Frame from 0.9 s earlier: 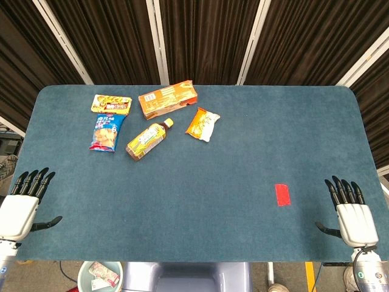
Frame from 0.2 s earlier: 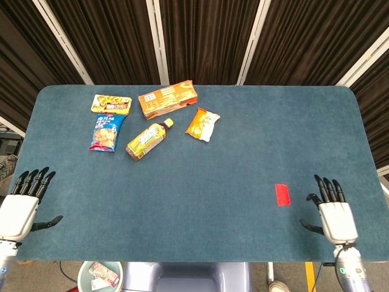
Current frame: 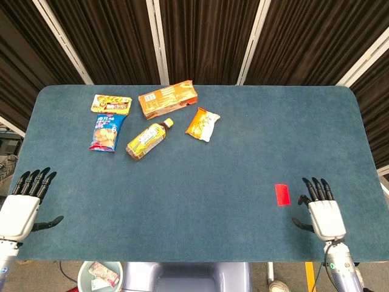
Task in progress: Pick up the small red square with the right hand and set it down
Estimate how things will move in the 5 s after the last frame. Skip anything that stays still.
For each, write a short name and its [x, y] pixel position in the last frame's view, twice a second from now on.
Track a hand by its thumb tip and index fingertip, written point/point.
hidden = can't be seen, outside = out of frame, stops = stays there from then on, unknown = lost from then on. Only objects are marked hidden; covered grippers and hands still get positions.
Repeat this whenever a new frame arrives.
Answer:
small red square: [283, 195] [283, 195] [283, 195] [283, 195] [283, 195] [282, 194] [282, 190] [282, 187] [277, 174] [280, 175] [308, 205]
left hand: [63, 217]/[56, 173] [68, 219]/[64, 175] [67, 218]/[64, 174] [68, 217]/[64, 173] [68, 216]/[63, 173] [68, 215]/[63, 172] [67, 215]/[63, 172] [68, 215]/[63, 172] [67, 214]/[61, 172] [67, 214]/[62, 170] [69, 218]/[64, 173]
right hand: [292, 219]/[300, 203] [282, 214]/[288, 201] [281, 210]/[288, 199] [281, 208]/[287, 198] [280, 205]/[285, 199] [281, 204]/[286, 199] [285, 197]/[288, 195] [286, 187]/[288, 184] [280, 170]/[282, 167] [287, 171]/[289, 169] [318, 204]/[320, 201]

